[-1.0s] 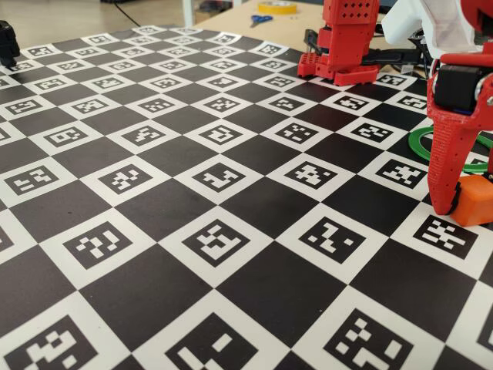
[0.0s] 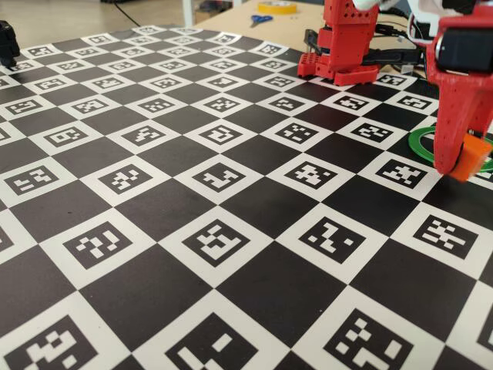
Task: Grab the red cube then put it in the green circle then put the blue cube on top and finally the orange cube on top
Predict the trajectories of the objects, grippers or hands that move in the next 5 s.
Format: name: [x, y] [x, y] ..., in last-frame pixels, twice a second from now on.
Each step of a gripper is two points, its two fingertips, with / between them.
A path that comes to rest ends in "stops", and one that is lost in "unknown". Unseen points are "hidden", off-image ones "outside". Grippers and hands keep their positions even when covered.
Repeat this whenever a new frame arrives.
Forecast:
orange cube: [466, 157] [447, 87] [455, 57] [469, 58] [479, 65] [477, 75] [482, 77] stops
red robot gripper: [444, 173]/[477, 157] [430, 103]/[456, 90] [438, 73]/[461, 61] [455, 73]/[475, 61] [467, 80]/[484, 67] [467, 90]/[482, 76] [472, 90]/[490, 73] [455, 88]/[477, 68] [434, 86]/[460, 64] [413, 83]/[442, 59] [372, 60]/[391, 44]

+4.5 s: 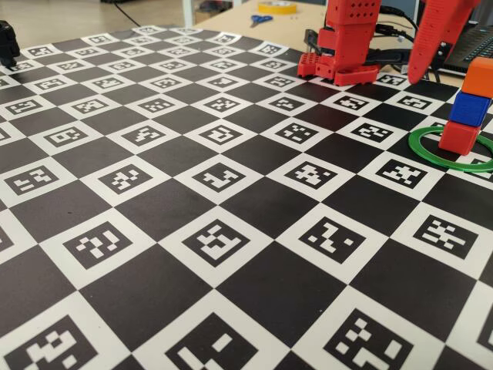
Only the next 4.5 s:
red robot gripper: [413, 83]/[442, 59] [372, 60]/[391, 44] [331, 37]/[340, 30] [294, 17]/[298, 16] [274, 14]/[278, 12] [271, 40]/[276, 37] [272, 77]/[279, 74] [272, 95]/[279, 93] stops

